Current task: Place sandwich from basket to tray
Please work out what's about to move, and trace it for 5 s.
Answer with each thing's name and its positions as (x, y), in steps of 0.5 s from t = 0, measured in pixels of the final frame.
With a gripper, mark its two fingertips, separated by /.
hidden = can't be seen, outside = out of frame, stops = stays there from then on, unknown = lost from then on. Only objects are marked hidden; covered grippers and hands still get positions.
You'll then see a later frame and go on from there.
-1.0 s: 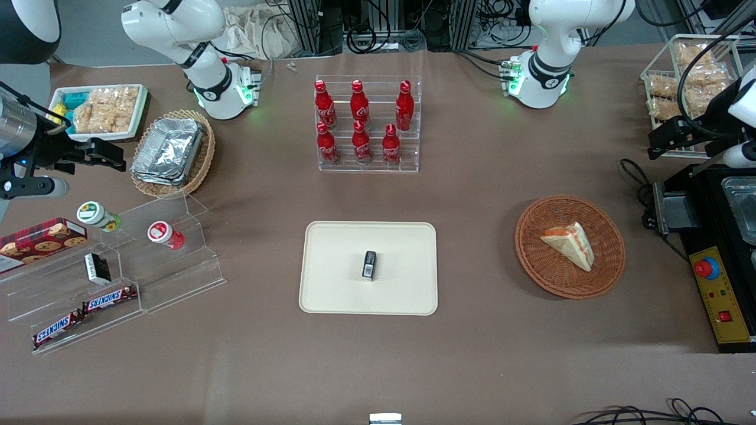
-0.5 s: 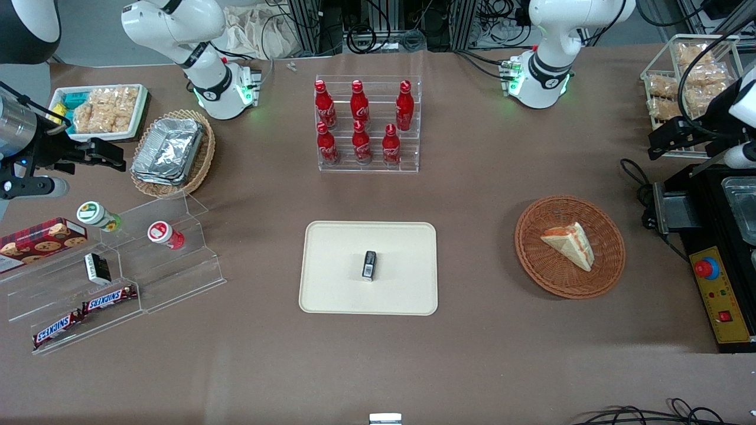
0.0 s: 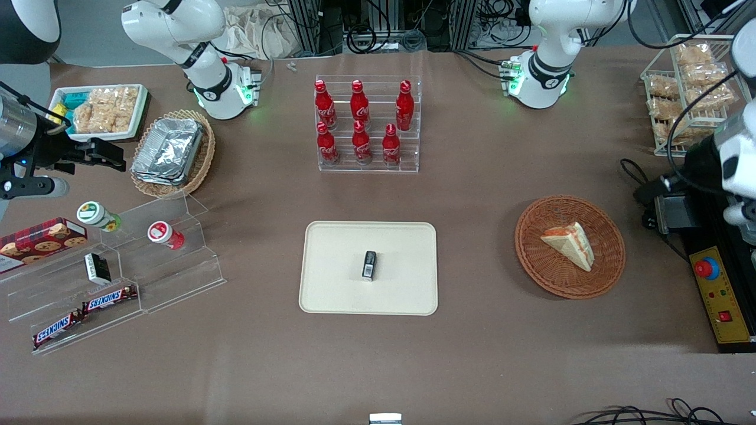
wrapped triangular sandwich: (571, 243) (571, 243) (571, 243) (571, 243) (571, 243) (576, 237) (596, 210) hidden hidden hidden hidden
gripper: (641, 206)/(679, 187) (609, 257)/(630, 229) (588, 260)/(607, 234) (577, 256)/(594, 231) (575, 257)/(588, 235) (578, 252)/(583, 243) (605, 225)/(610, 220) (576, 203)/(584, 202) (500, 213)/(508, 214) (436, 237)/(443, 238) (423, 260)/(429, 261)

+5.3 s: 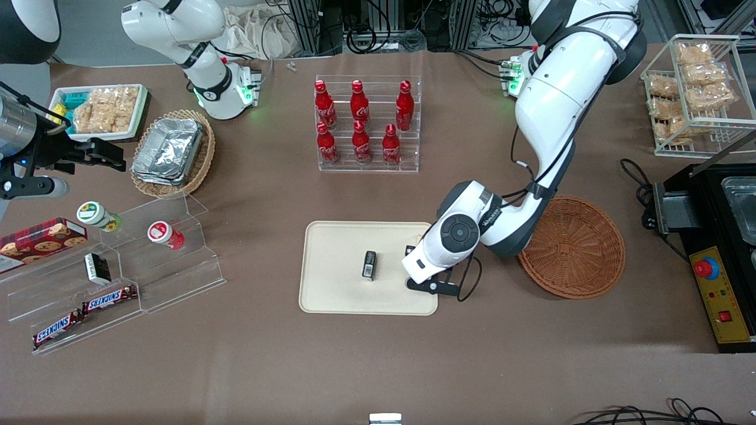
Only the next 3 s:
gripper: (421, 263)/(430, 264) (411, 269)/(442, 270) (456, 245)/(497, 245) (534, 222)/(579, 222) (616, 180)/(664, 172) (647, 154)/(698, 147) (670, 141)/(721, 137)

